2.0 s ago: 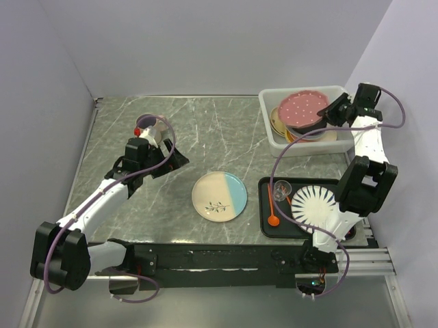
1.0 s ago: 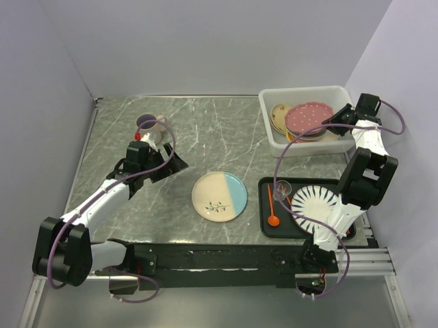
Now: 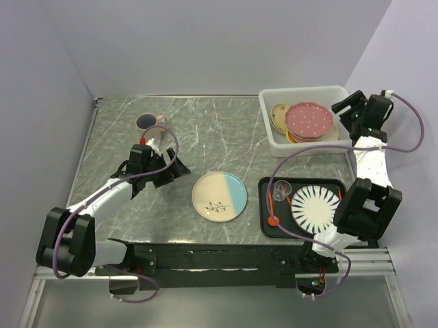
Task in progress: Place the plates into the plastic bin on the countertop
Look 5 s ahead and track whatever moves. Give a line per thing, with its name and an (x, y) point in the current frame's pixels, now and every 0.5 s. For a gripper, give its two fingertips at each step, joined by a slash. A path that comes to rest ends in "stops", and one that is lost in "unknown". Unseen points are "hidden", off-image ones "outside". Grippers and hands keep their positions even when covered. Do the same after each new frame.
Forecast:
cream and blue plate: (219, 196) (219, 196) (219, 196) (217, 189) (215, 183) (214, 176) (212, 176) (212, 175) (210, 176) (210, 172) (211, 171)
robot's left gripper: (173, 179)/(189, 171) (177, 185)/(192, 177) (186, 194)/(199, 188) (199, 190)/(200, 190) (204, 185)/(204, 185) (189, 179)/(189, 179) (187, 178)/(187, 178) (186, 178)/(186, 178) (185, 178)/(185, 178) (186, 177)/(186, 177) (188, 175)/(188, 175)
robot's right gripper: (334, 106)/(346, 121) (318, 104)/(330, 118) (270, 116)/(283, 125) (234, 150)/(248, 156) (229, 156)/(244, 162) (230, 165)/(245, 171) (227, 167)/(241, 172) (225, 165)/(235, 170) (226, 168)/(232, 172) (222, 164)/(226, 167) (218, 173)/(219, 174)

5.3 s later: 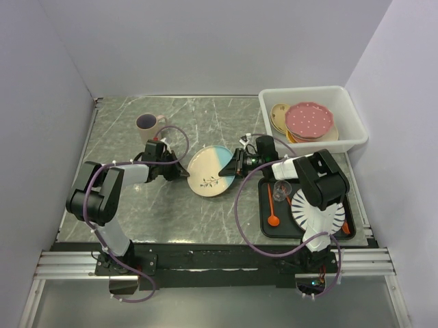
cream and blue plate: (211, 171) (209, 174) (209, 174) (210, 171) (216, 160) (229, 139) (246, 123) (270, 111) (289, 105) (302, 108) (309, 113)
robot's left gripper: (188, 175)/(188, 175) (183, 178)/(193, 174) (172, 176)/(190, 169) (170, 171)/(188, 164) (169, 170)/(187, 163) (169, 169)/(187, 162) (169, 172)/(187, 165) (170, 174)/(187, 167) stops
robot's right gripper: (218, 174)/(219, 175) (216, 176)/(217, 177) (216, 176)/(218, 177) (217, 175)/(218, 176) (219, 166)/(220, 167) (239, 141)/(240, 142) (247, 127)/(248, 129) (274, 115)/(276, 116) (293, 111)/(294, 113) (305, 114)/(306, 116) (310, 118)/(311, 120)

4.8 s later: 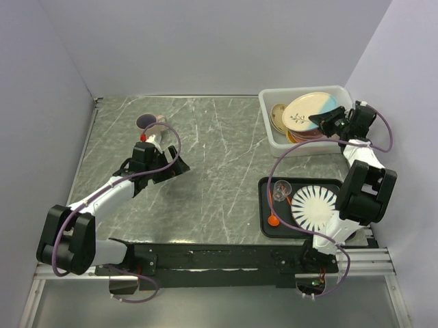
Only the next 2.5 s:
cream and blue plate: (309, 111) (310, 115) (310, 118) (310, 119) (306, 121) (305, 121)
robot's right gripper: (310, 117)/(311, 119) (309, 122)/(310, 124) (312, 124)/(312, 126) (315, 123)/(320, 131) (324, 119)/(335, 133) (311, 103)/(330, 116)

